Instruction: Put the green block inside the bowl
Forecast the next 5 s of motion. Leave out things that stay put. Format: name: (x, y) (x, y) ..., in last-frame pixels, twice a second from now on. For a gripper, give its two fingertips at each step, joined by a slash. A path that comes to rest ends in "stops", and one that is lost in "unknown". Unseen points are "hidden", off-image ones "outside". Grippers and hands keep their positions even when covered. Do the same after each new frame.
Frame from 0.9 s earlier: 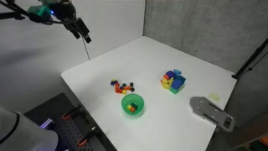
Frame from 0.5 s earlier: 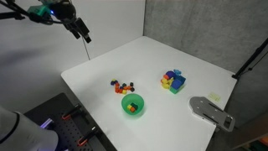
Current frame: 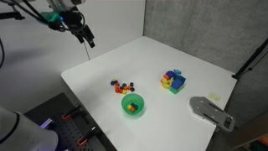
gripper: (93, 47)/(83, 43) (100, 57)/(91, 51) (104, 64)/(96, 57) (106, 70)/(99, 63) (107, 76)/(100, 69) (109, 79)/(102, 73) (111, 83)/(104, 77) (111, 85)/(105, 79) (113, 86)/(106, 80) (115, 86)/(108, 80) (114, 85)/(111, 82)

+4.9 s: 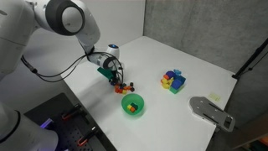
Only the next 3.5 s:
dark blue block: (113, 83) (114, 79) (119, 74) (127, 82) (133, 90) (132, 98) (131, 106) (130, 111)
gripper: (114, 85)/(110, 82) (115, 80)/(113, 79) (120, 76)/(118, 74) (131, 81)/(129, 79) (136, 93)/(133, 91) (134, 102)/(130, 97) (135, 94)/(128, 86) (129, 73)/(121, 66)

